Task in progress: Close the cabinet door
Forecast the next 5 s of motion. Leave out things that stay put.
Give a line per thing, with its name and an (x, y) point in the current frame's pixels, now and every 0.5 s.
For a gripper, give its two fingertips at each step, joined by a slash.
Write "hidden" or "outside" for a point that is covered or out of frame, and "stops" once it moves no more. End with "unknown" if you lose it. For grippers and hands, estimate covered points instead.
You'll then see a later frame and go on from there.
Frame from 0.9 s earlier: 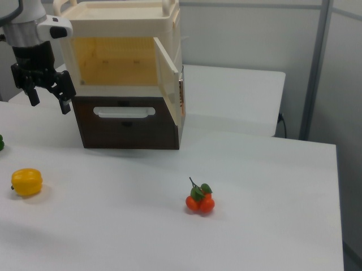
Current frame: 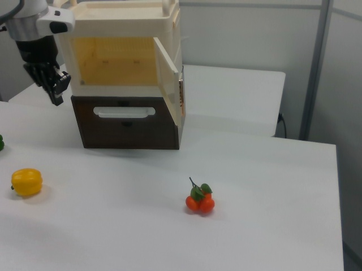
cream cabinet door with copper handle: (169, 80) (169, 80) (169, 80) (168, 80) (146, 80) (127, 77) (115, 71) (115, 66) (115, 63) stops
gripper: (60, 105)/(57, 103) (110, 71)/(110, 71) (171, 48)/(171, 48) (188, 69)/(188, 69) (161, 80)/(161, 80) (124, 73)/(123, 73) (100, 67)/(100, 67) (101, 56)/(101, 56) (102, 57)/(102, 57) (103, 56)/(103, 56) (98, 56)/(98, 56)

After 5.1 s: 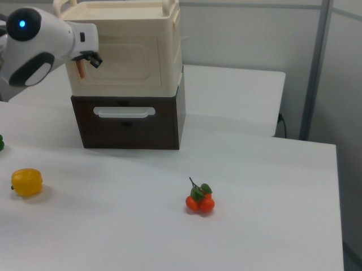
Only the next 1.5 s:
gripper: (95, 56)/(95, 56) (73, 76)/(71, 75) (45, 100)/(25, 91) (24, 110)/outside

